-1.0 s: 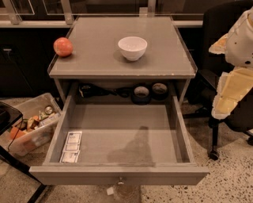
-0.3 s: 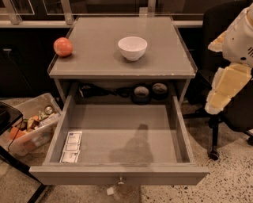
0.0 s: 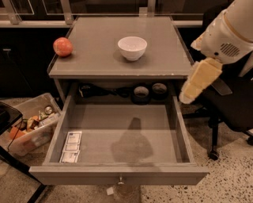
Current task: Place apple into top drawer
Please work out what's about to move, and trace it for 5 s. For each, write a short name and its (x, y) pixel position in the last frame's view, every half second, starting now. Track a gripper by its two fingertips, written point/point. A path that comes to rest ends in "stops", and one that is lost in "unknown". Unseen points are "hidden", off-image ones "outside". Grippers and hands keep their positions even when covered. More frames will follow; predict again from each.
robot gripper with yellow fingers: (185, 100)/(193, 45) (138, 79)/(157, 37) (96, 53)/(122, 24) (96, 53)/(122, 24) (90, 49)/(114, 26) (80, 46)/(101, 29) (70, 49)/(88, 34) (61, 52)/(76, 38) (57, 54)/(69, 40) (52, 55)/(64, 42) (49, 55)/(61, 44)

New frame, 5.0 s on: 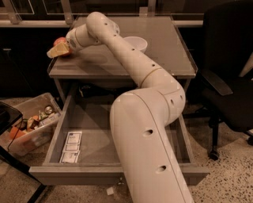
red apple: (63, 47) (63, 47) (70, 43) (81, 37) (92, 50) (102, 73) (112, 96) (118, 114) (121, 124) stops
robot gripper with yellow fingers: (49, 55)/(61, 44) (52, 52)/(59, 45) (59, 46)/(64, 40) (70, 40)/(75, 34) (80, 54)/(85, 47) (90, 78)/(95, 71) (100, 102)/(105, 94) (108, 119)/(112, 112) (111, 128)/(115, 122) stops

